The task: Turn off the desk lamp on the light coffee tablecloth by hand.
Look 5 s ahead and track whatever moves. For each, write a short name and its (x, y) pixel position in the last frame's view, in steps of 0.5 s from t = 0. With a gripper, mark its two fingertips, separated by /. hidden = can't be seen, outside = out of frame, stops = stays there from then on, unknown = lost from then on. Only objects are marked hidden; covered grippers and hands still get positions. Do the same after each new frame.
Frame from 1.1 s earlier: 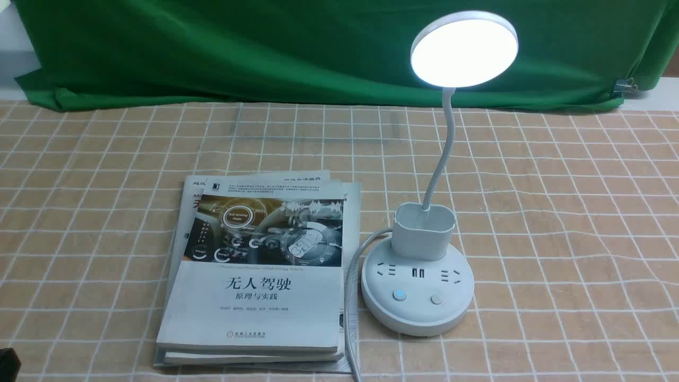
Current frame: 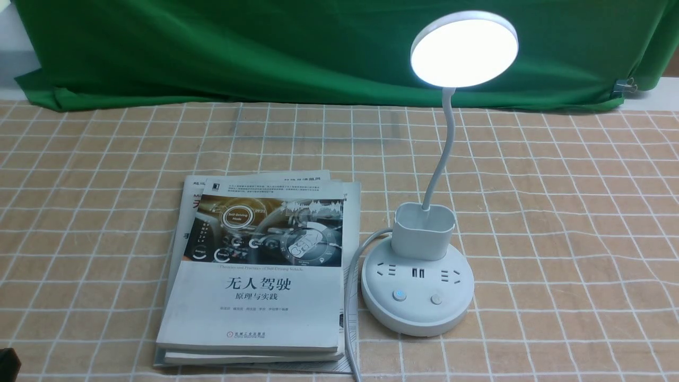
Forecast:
robot's right gripper: outside outside outside (602, 291)/(605, 290) (454, 293)/(456, 292) (441, 289)/(443, 288) (437, 297)/(439, 296) (431, 280)/(434, 279) (428, 287)/(430, 286) (432, 276)/(434, 275) (428, 290)/(431, 289)

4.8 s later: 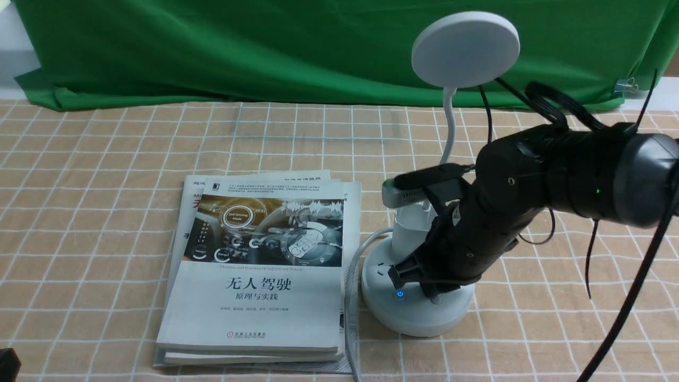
robot's right gripper: (430, 291)/(432, 290) (429, 276)/(432, 275) (466, 288)/(469, 287) (560, 343)/(565, 340) (611, 295)/(613, 294) outside outside outside outside outside outside

